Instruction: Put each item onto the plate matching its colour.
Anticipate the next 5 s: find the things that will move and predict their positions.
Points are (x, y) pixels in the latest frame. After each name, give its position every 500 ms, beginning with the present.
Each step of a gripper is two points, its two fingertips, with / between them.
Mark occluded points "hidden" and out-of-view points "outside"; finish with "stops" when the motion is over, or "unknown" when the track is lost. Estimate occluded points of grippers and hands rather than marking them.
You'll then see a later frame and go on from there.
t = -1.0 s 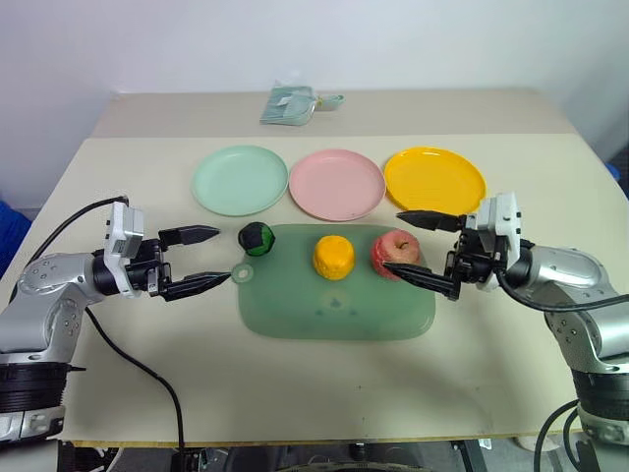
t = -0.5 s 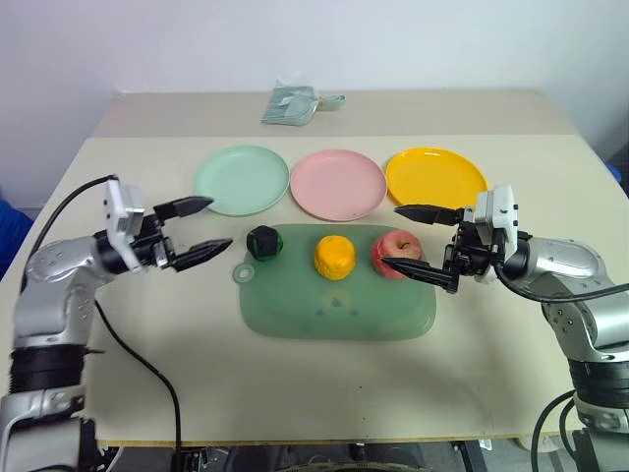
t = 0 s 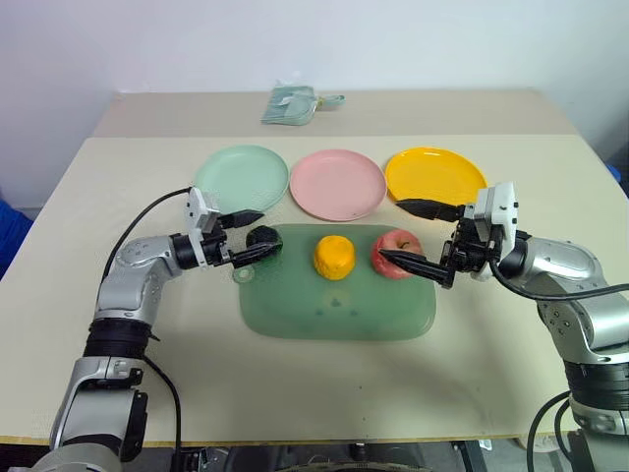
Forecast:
dark mangosteen with green leaves: (264, 243) (268, 246) (266, 240) (225, 149) (242, 169) (245, 169) (246, 168) (247, 168) (245, 169) (239, 169) (245, 168)
yellow-orange fruit: (334, 257) (334, 257) (334, 257) (334, 257) (332, 257) (326, 257) (327, 256) (328, 221) (370, 169) (429, 170) (429, 173)
left gripper: (265, 214)/(282, 244) (265, 231)/(282, 260) (262, 228)/(280, 251) (220, 141)/(243, 151) (210, 140)/(247, 151) (246, 202)/(262, 242) (251, 239)/(259, 284) (254, 232)/(265, 277) (257, 209)/(274, 251) (260, 206)/(277, 246) (260, 224)/(270, 267)
right gripper: (395, 203)/(378, 251) (402, 204)/(383, 251) (401, 200)/(381, 247) (385, 136)/(350, 175) (368, 152)/(336, 195) (339, 201)/(321, 246) (327, 221)/(315, 262) (332, 202)/(317, 237) (373, 152)/(356, 178) (416, 161)/(403, 188) (398, 192)/(380, 225)

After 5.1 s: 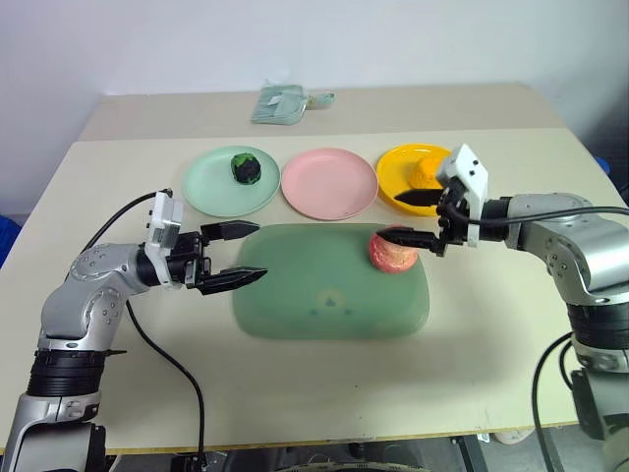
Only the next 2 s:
red apple: (393, 249) (378, 228) (364, 205) (356, 190) (348, 182)
left gripper: (260, 227)/(268, 271) (255, 207)/(270, 248) (245, 192)/(264, 231) (234, 188)/(254, 229) (234, 191)/(251, 233)
right gripper: (394, 198)/(375, 232) (384, 206)/(366, 236) (378, 190)/(358, 220) (381, 186)/(361, 222) (383, 203)/(367, 249)

